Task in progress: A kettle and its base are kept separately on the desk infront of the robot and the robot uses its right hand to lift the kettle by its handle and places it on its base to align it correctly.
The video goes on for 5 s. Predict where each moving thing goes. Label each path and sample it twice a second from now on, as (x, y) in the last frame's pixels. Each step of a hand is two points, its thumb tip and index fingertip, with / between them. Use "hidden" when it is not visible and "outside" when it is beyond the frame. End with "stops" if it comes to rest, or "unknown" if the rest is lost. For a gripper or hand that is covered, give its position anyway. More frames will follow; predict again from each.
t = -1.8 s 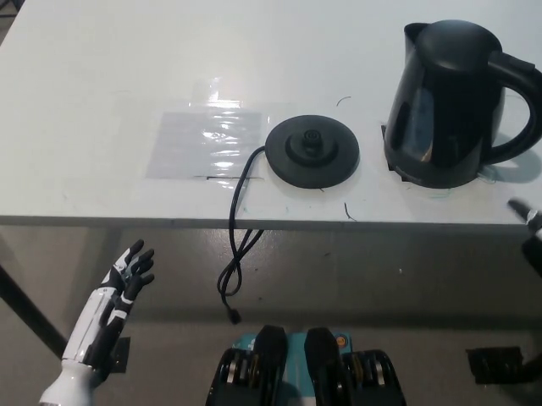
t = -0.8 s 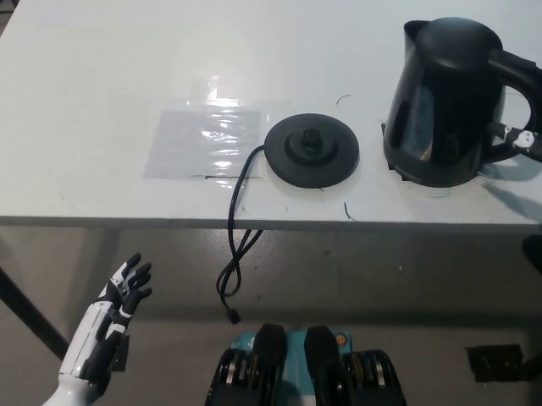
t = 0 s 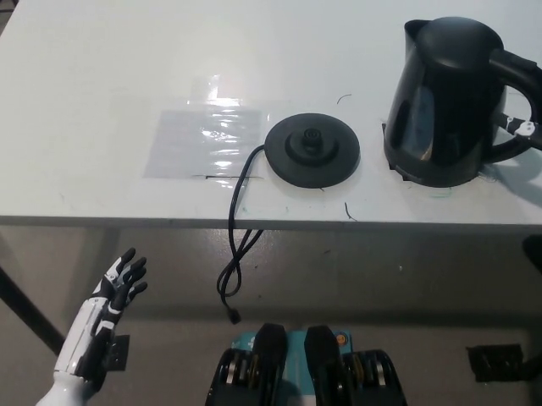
black electric kettle: (456, 105) (462, 105) (478, 113) (473, 105) (467, 76) (424, 40) (363, 44) (335, 68) (333, 81) (333, 87) (329, 84)
left robot hand: (146, 285)/(133, 250) (144, 281)/(131, 246) (145, 273)/(132, 239) stops
right robot hand: (495, 118)/(540, 55) (521, 93)/(540, 56) (540, 96)/(540, 59) (536, 92)/(540, 51) (538, 75)/(540, 22) (495, 34)/(513, 3) (429, 26)/(460, 0) (398, 43)/(425, 1) (391, 52)/(414, 5) (389, 55)/(408, 10) (384, 53)/(400, 11)

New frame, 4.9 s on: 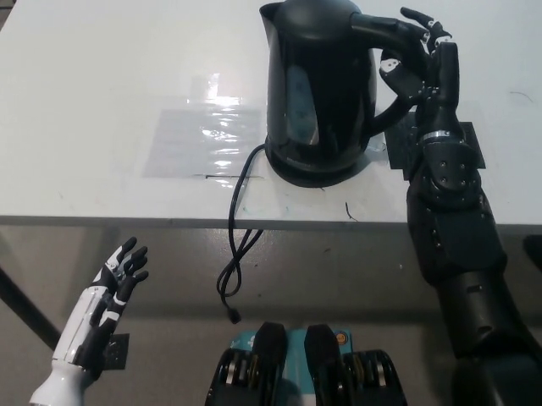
black electric kettle: (330, 85) (323, 82) (323, 83) (332, 84) (341, 84) (338, 84) (332, 85) (327, 86) (318, 88) (313, 89) (312, 92)
left robot hand: (147, 273)/(135, 239) (147, 271)/(135, 237) (147, 266)/(135, 230) (147, 263)/(135, 228) (147, 262)/(135, 228) (147, 261)/(135, 227) (146, 257)/(135, 223) (145, 253)/(134, 218) (145, 252)/(135, 217) (144, 249)/(134, 213) (144, 247)/(134, 212)
right robot hand: (386, 53)/(402, 10) (378, 52)/(390, 14) (378, 54)/(395, 12) (390, 59)/(409, 16) (403, 61)/(419, 20) (400, 62)/(416, 22) (392, 63)/(410, 21) (385, 63)/(406, 19) (374, 63)/(389, 22) (366, 58)/(389, 14) (360, 62)/(400, 10)

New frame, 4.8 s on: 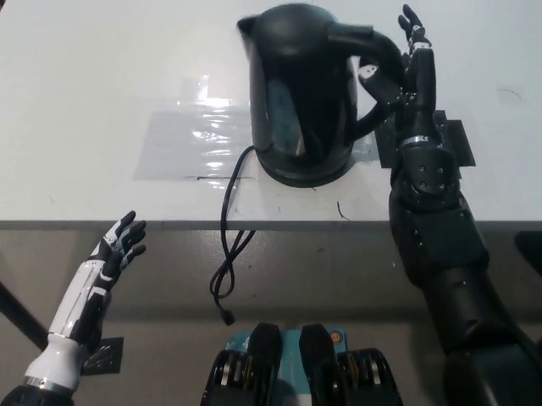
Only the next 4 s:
black electric kettle: (312, 91) (313, 94) (312, 93) (317, 94) (322, 95) stops
left robot hand: (144, 247)/(134, 212) (144, 247)/(134, 212) (144, 247)/(134, 212) (144, 247)/(134, 212) (144, 246)/(134, 210) (145, 243)/(135, 207) (144, 243)/(135, 208) (125, 231)/(135, 209) (107, 239)/(133, 213)
right robot hand: (363, 59)/(405, 6) (356, 65)/(393, 16) (351, 71)/(386, 17) (357, 69)/(395, 6) (389, 74)/(424, 6) (419, 59)/(447, 1) (469, 138)/(520, 26) (491, 234)/(540, 145) (457, 289)/(524, 205)

